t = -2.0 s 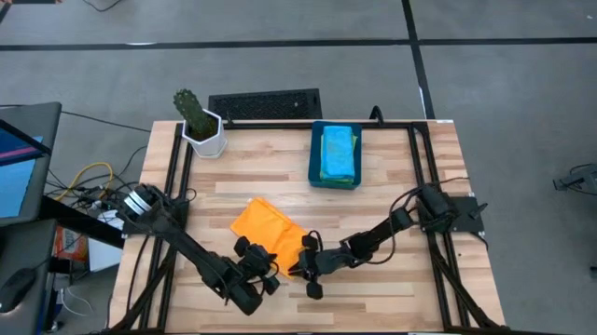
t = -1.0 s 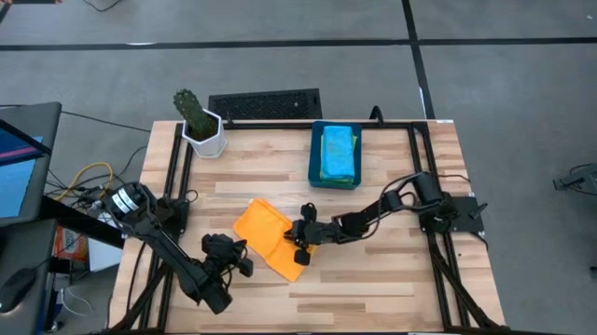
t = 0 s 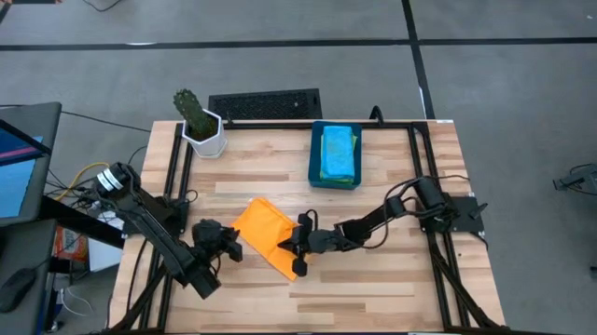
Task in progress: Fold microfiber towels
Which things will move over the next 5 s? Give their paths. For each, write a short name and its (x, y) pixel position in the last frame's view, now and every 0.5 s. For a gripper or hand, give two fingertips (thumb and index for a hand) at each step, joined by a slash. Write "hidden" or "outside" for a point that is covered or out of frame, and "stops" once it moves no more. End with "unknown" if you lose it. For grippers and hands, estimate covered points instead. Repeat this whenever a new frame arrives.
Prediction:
orange microfiber towel: (274, 238) (274, 238) (274, 238) (274, 238) (274, 238) (275, 239) (277, 242) (281, 244) (285, 246) (289, 248) (290, 250)
robot's left gripper: (235, 228)/(240, 230) (229, 222)/(236, 224) (229, 225)/(237, 228) (227, 221)/(235, 224) (230, 226)/(238, 229) (236, 232)/(236, 232) (247, 235)/(247, 235) (275, 256)/(275, 256) (285, 259)/(285, 259) (285, 262)/(285, 262) (288, 266)/(288, 266)
robot's right gripper: (278, 246)/(278, 244) (277, 248)/(277, 246) (278, 247)/(278, 245) (278, 246)/(278, 245) (278, 246)/(278, 245) (283, 256)/(283, 255) (297, 257)/(297, 256) (302, 252)/(302, 251) (304, 267)/(304, 266) (297, 262)/(298, 262) (296, 260)/(297, 259)

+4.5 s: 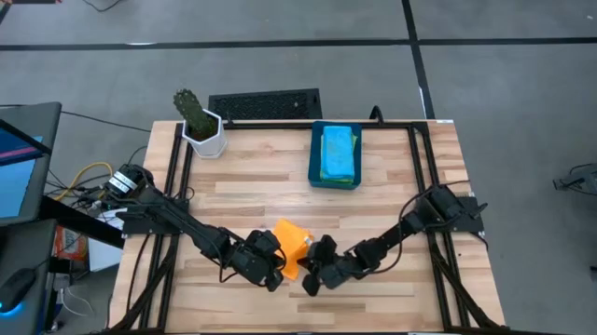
robot's left gripper: (285, 262)/(285, 262) (288, 266)/(288, 266) (292, 271)/(292, 272) (295, 273)/(296, 274) (295, 268)/(298, 277) (282, 267)/(286, 275) (271, 263)/(274, 273) (273, 261)/(274, 273) (274, 265)/(274, 266) (273, 265)/(273, 265) (266, 276)/(266, 276)
robot's right gripper: (297, 262)/(298, 262) (296, 260)/(297, 259) (302, 254)/(302, 253) (303, 252)/(303, 251) (304, 235)/(304, 234) (307, 253)/(308, 252) (316, 273)/(317, 270) (315, 272)/(316, 269) stops

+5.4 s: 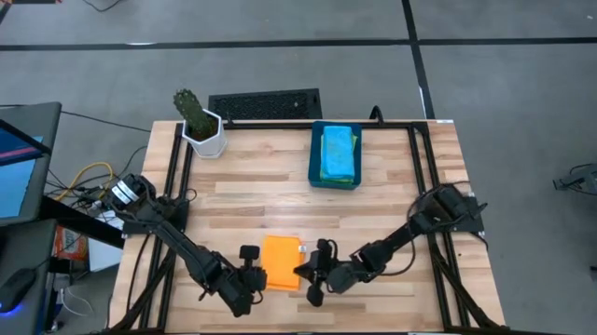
orange microfiber towel: (280, 263) (277, 268) (275, 271) (276, 272) (278, 273) stops
robot's left gripper: (264, 280)/(264, 280) (262, 286)/(262, 286) (257, 282)/(257, 283) (269, 294)/(269, 296) (267, 300)/(267, 300) (270, 298)/(270, 298) (269, 312)/(269, 312) (275, 272)/(275, 272) (276, 291)/(276, 291) stops
robot's right gripper: (293, 272)/(294, 269) (284, 283)/(284, 280) (282, 290)/(282, 287) (284, 290)/(285, 287) (285, 293)/(285, 290) (286, 296)/(286, 295) (286, 293)/(286, 292) (285, 294)/(285, 293) (283, 288)/(283, 287) (268, 268)/(269, 267) (273, 266)/(274, 265)

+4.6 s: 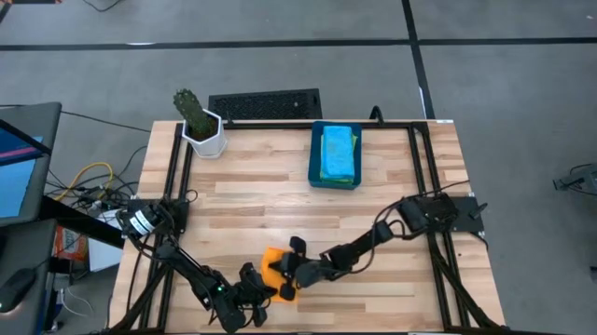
orange microfiber towel: (281, 275) (281, 277) (282, 278) (282, 278) (282, 278) (282, 278) (282, 277) (284, 274) (286, 271) (288, 268) (306, 220)
robot's left gripper: (277, 290)/(277, 290) (274, 280)/(274, 280) (272, 253)/(272, 253) (275, 262)/(275, 262) (274, 254)/(274, 254) (274, 255)/(274, 255) (271, 269)/(271, 269) (261, 281)/(261, 281) (256, 284)/(256, 284) (254, 285)/(254, 285) (244, 265)/(244, 265)
robot's right gripper: (269, 266)/(269, 265) (274, 267)/(274, 265) (272, 270)/(272, 269) (271, 269)/(272, 267) (271, 271)/(271, 270) (289, 270)/(289, 269) (291, 272)/(292, 269) (288, 264)/(289, 247) (289, 266)/(292, 251) (292, 257)/(292, 256) (304, 213)/(304, 212)

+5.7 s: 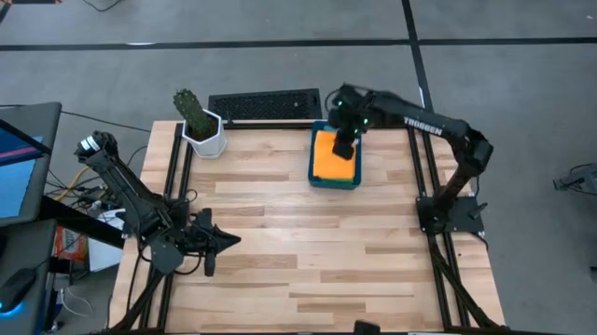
black computer mouse: (16, 289) (16, 289) (16, 289) (16, 289) (16, 289) (16, 289) (16, 289) (16, 289) (17, 289) (17, 295) (21, 301)
human hand: outside outside outside outside outside outside outside outside (2, 282)/(24, 280) (2, 291)/(25, 288) (9, 292)/(31, 291)
robot's left gripper: (241, 239)/(241, 239) (245, 230)/(245, 230) (242, 203)/(242, 204) (225, 176)/(225, 176) (226, 197)/(226, 198) (229, 204)/(229, 204) stops
robot's right gripper: (335, 142)/(335, 142) (340, 143)/(342, 138) (345, 126)/(350, 113) (366, 151)/(369, 136) (367, 186)/(367, 174) (364, 190)/(367, 179) (364, 195)/(367, 184) stops

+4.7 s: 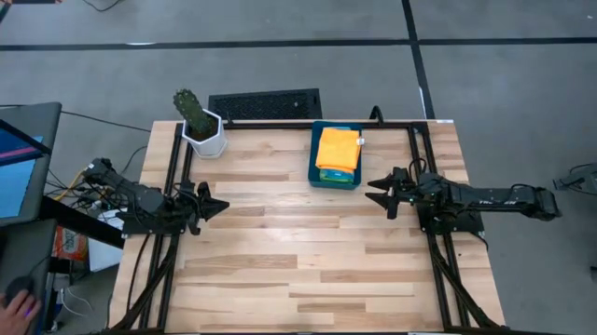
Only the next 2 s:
black computer mouse: (18, 298) (23, 302) (21, 301) (25, 303) (29, 304)
human hand: (3, 295)/(25, 291) (13, 290)/(35, 291) (8, 288)/(30, 287) (14, 291)/(32, 293) (19, 293)/(35, 298)

